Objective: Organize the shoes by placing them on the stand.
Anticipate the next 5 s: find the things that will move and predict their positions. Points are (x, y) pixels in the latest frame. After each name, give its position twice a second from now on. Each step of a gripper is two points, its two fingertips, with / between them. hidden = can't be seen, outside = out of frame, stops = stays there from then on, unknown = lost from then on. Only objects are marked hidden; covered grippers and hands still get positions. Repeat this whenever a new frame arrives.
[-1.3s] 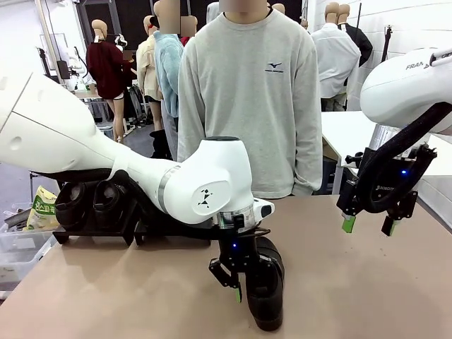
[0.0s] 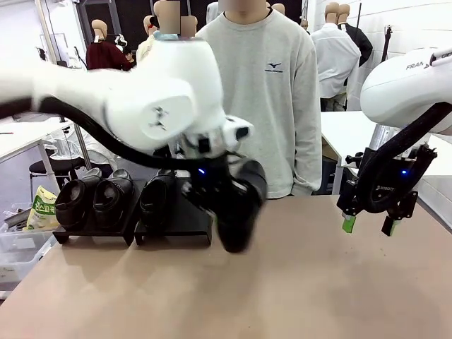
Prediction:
black leather shoe: (240, 206) (191, 178) (174, 176) (182, 181) (188, 184) (187, 188) (186, 192) (186, 196) stops
robot's left gripper: (220, 220)/(219, 220) (157, 189)/(156, 190) (159, 195)/(157, 195) (163, 201)/(161, 201) (172, 200)/(171, 200) (171, 204)/(169, 204) (176, 209)/(175, 209) (179, 208)/(170, 210) (191, 203)/(168, 206) (193, 201)/(164, 205) (193, 201)/(164, 205)

